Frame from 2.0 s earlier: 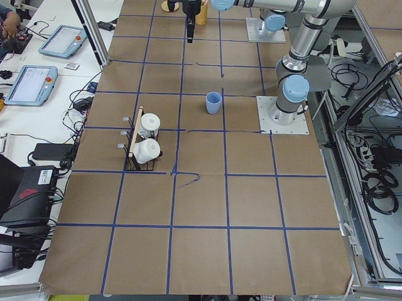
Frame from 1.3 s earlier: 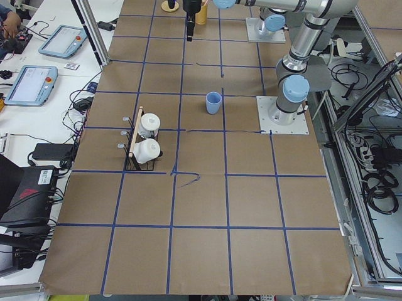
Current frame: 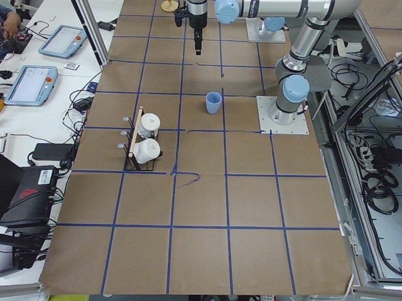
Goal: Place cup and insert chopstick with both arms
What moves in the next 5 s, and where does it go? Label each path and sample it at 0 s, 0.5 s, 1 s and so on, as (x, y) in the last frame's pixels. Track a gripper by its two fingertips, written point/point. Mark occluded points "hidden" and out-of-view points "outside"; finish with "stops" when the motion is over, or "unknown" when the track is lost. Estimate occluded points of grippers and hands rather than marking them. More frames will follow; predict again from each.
light blue cup: (214, 103) (214, 103) (214, 103) (211, 101) (207, 99) (195, 77) (185, 59) (183, 57) stops
black robot gripper: (199, 55)/(199, 52) (205, 76)/(205, 72) (212, 96)/(212, 92) (211, 100)/(211, 97) (207, 97)/(207, 94) (195, 74)/(195, 71) (185, 55)/(185, 53) (183, 53)/(183, 51) (181, 49)/(181, 46) (180, 45)/(180, 42) (185, 47)/(185, 44)

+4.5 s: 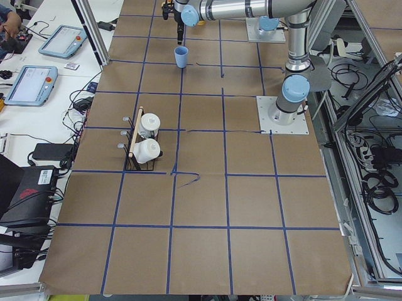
pink chopstick: hidden hidden hidden (188, 35) (189, 39) (190, 43) (189, 48) stops
black robot gripper: (180, 45)/(180, 42) (185, 47)/(185, 44) (190, 49)/(190, 46) stops

